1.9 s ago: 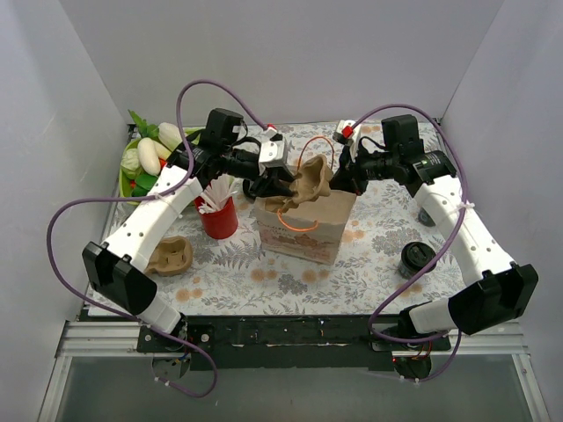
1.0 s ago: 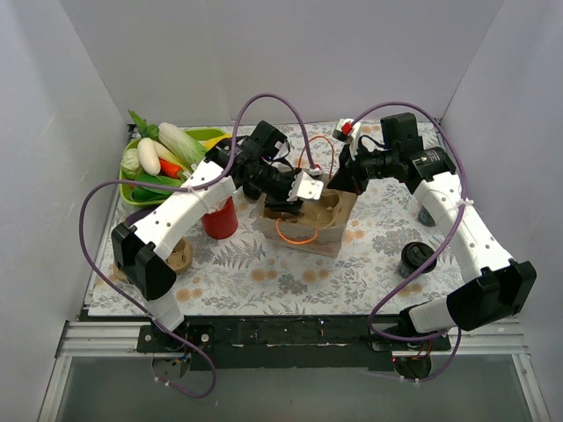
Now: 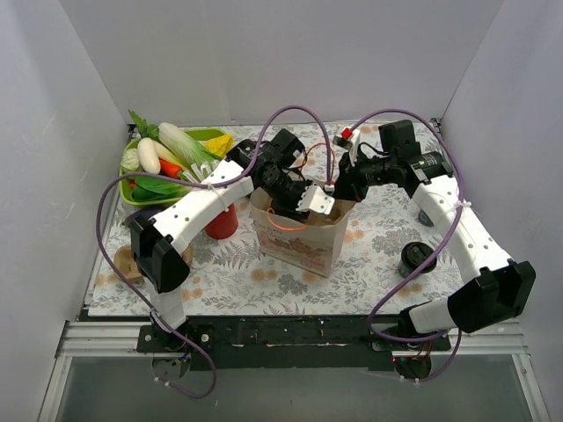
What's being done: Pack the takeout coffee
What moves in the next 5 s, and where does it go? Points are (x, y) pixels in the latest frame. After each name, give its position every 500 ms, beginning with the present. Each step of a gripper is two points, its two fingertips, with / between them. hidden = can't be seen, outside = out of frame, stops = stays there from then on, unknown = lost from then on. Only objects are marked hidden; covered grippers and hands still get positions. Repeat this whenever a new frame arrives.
paper bag with orange handles: (301, 229) (300, 234) (299, 232) (300, 232) (302, 234) (304, 233) (303, 232) (301, 228) (306, 199) (298, 214) (290, 229)
robot's left gripper: (302, 211)/(298, 220) (301, 221)/(296, 230) (295, 229)/(290, 237) (296, 227)/(291, 236) (302, 216)/(294, 236) (309, 178)/(312, 207) (272, 173)/(273, 206) (287, 238)/(286, 243) (300, 196)/(300, 198) (301, 198)/(300, 206) (293, 160)/(303, 197)
robot's right gripper: (326, 195)/(326, 195) (324, 200)/(324, 200) (322, 202)/(322, 202) (321, 201)/(321, 201) (322, 200)/(322, 200) (324, 199)/(324, 199) (325, 198)/(325, 198) (323, 197)/(323, 197) (320, 154)/(320, 154) (320, 158)/(320, 158) (321, 171)/(329, 156)

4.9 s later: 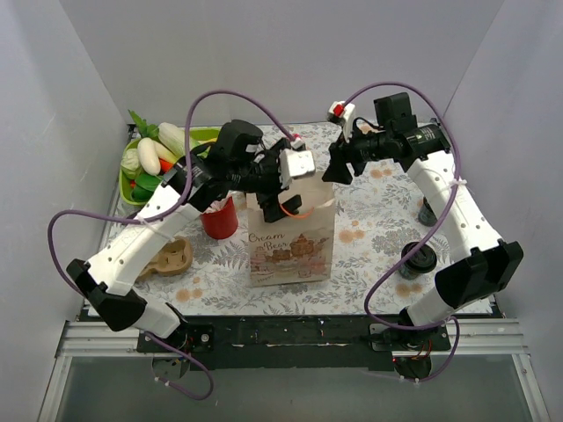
paper bag with orange handles: (291, 229) (286, 234) (281, 239) (280, 236) (285, 221) (288, 207) (289, 200) (295, 193) (294, 191) (294, 187) (300, 189)
brown cardboard cup carrier: hidden hidden hidden hidden hidden (276, 216) hidden (283, 197) (282, 193) (281, 190) (287, 197)
robot's left gripper: (292, 176)/(299, 212) (275, 160)/(289, 198) (275, 161)/(290, 199) (273, 168)/(287, 206) (248, 169)/(260, 206) (242, 161)/(245, 195) (230, 132)/(241, 168) (216, 152)/(228, 187) (199, 154)/(209, 189) (207, 128)/(218, 164) (230, 137)/(251, 170)
robot's right gripper: (322, 177)/(330, 162) (318, 176)/(325, 163) (311, 163)/(314, 158) (312, 142)/(312, 142) (313, 143)/(313, 143) (318, 140)/(318, 140) (318, 139)/(318, 139) (331, 132)/(331, 132) (336, 131)/(336, 131) (337, 134)/(337, 134) (340, 145)/(354, 127)

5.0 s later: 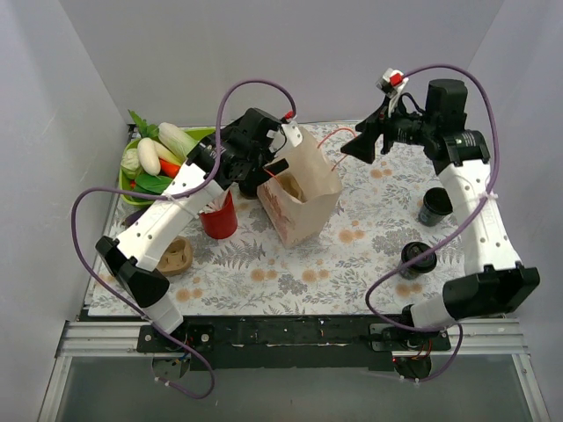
paper bag with orange handles: (300, 189) (299, 212) (306, 224) (320, 218) (324, 218) (327, 221) (326, 224) (315, 209) (319, 208) (329, 220) (334, 224)
brown cardboard cup carrier: (288, 198) (294, 218) (300, 225) hidden hidden hidden hidden (317, 213) (321, 218) hidden (333, 239)
robot's left gripper: (231, 137)/(253, 169) (257, 135)/(283, 163) (259, 134)/(287, 160) (248, 142)/(273, 171) (248, 134)/(272, 164) (251, 141)/(273, 171) (252, 141)/(273, 173) (272, 140)/(293, 178) (247, 126)/(283, 151) (270, 159)/(301, 177) (296, 178)/(319, 193)
robot's right gripper: (340, 147)/(354, 127) (303, 193)/(309, 170) (288, 187)/(293, 174) (286, 181)/(286, 181) (290, 177)/(290, 177) (291, 178)/(291, 178) (294, 182)/(294, 182) (312, 163)/(312, 163) (321, 170)/(321, 170) (328, 180)/(328, 180) (335, 193)/(335, 193)

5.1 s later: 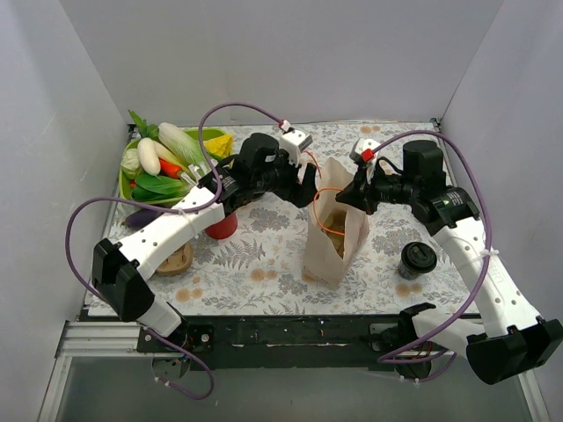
paper bag with orange handles: (335, 224) (329, 224) (318, 202) (307, 188) (314, 188) (322, 191) (322, 192) stops
brown cardboard cup carrier: (333, 239) (326, 240) (316, 208) (306, 190) (313, 195) stops
dark coffee cup with black lid: (416, 260) (416, 260) (416, 260) (416, 260) (416, 260) (416, 260) (416, 260) (416, 260) (420, 255) (418, 196) (365, 157)
robot's left gripper: (299, 182)/(319, 195) (322, 186)/(325, 189) (309, 162)/(310, 163) (305, 169)/(305, 170) (315, 159)/(315, 160) (316, 171)/(316, 173) (313, 176)/(314, 177) stops
robot's right gripper: (336, 195)/(336, 195) (338, 192)/(338, 192) (344, 201)/(356, 179) (368, 221)/(382, 198) (390, 248)/(410, 227) (410, 255)/(437, 242) (408, 258)/(435, 247) (409, 257)/(431, 248) (410, 259)/(431, 250) (419, 191)/(444, 178) (376, 161)/(392, 141)

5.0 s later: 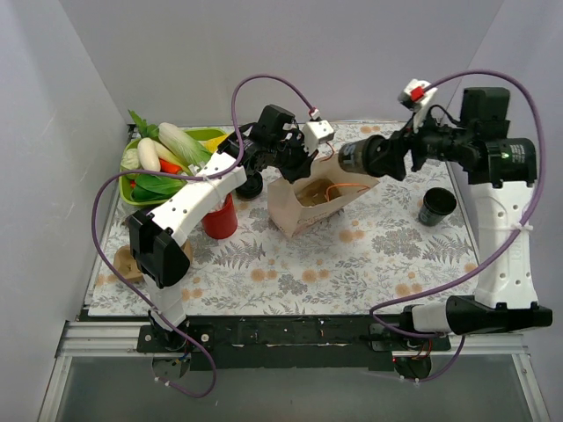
paper bag with orange handles: (318, 193) (317, 196) (320, 207) (324, 223) (322, 210) (323, 216) (324, 220) (323, 216) stops
brown cardboard cup carrier: (315, 198) (316, 206) (317, 214) (320, 225) (318, 216) (318, 222) stops
dark coffee cup with black lid: (362, 156) (346, 186) (334, 216) (341, 228) hidden hidden hidden hidden hidden hidden hidden
robot's left gripper: (310, 174)/(311, 175) (308, 160)/(316, 171) (310, 182)/(318, 197) (313, 165)/(322, 194) (294, 131)/(318, 153) (275, 143)/(299, 150) (296, 175)/(313, 182) (302, 176)/(317, 182) (304, 178)/(318, 184) (311, 183)/(323, 186) (312, 194)/(320, 194)
robot's right gripper: (370, 162)/(386, 142) (345, 192)/(355, 169) (340, 224)/(342, 196) (350, 236)/(348, 208) (349, 221)/(349, 193) (346, 229)/(344, 202) (343, 227)/(339, 202) (342, 218)/(337, 194) (344, 220)/(338, 197) (349, 211)/(343, 187) (343, 211)/(337, 187)

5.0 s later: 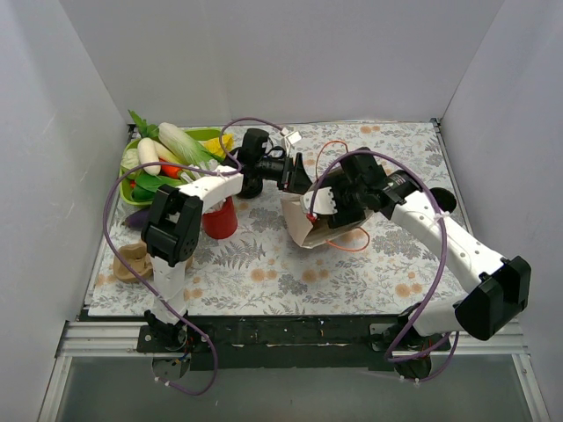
paper bag with orange handles: (324, 214) (327, 205) (336, 198) (336, 198) (339, 205) (339, 209) (336, 207) (333, 199) (331, 195) (324, 184) (321, 179)
brown cardboard cup carrier: (321, 222) (324, 214) (332, 209) (332, 209) (330, 212) (327, 214) (325, 213) (324, 208) (322, 205) hidden hidden
robot's left gripper: (312, 194)/(319, 194) (292, 165)/(311, 174) (289, 153)/(306, 168) (296, 169)/(315, 183) (294, 170)/(309, 190) (297, 120)/(318, 141) (296, 151)/(317, 157) (307, 166)/(324, 171) (308, 177)/(323, 180) (303, 175)/(320, 178) (299, 150)/(320, 153)
robot's right gripper: (342, 211)/(336, 187) (344, 215)/(338, 190) (353, 208)/(350, 184) (352, 211)/(348, 188) (354, 216)/(349, 193) (354, 219)/(348, 196) (351, 217)/(345, 195) (347, 210)/(341, 188) (344, 207)/(337, 185) (337, 202)/(329, 181) (338, 194)/(327, 175)

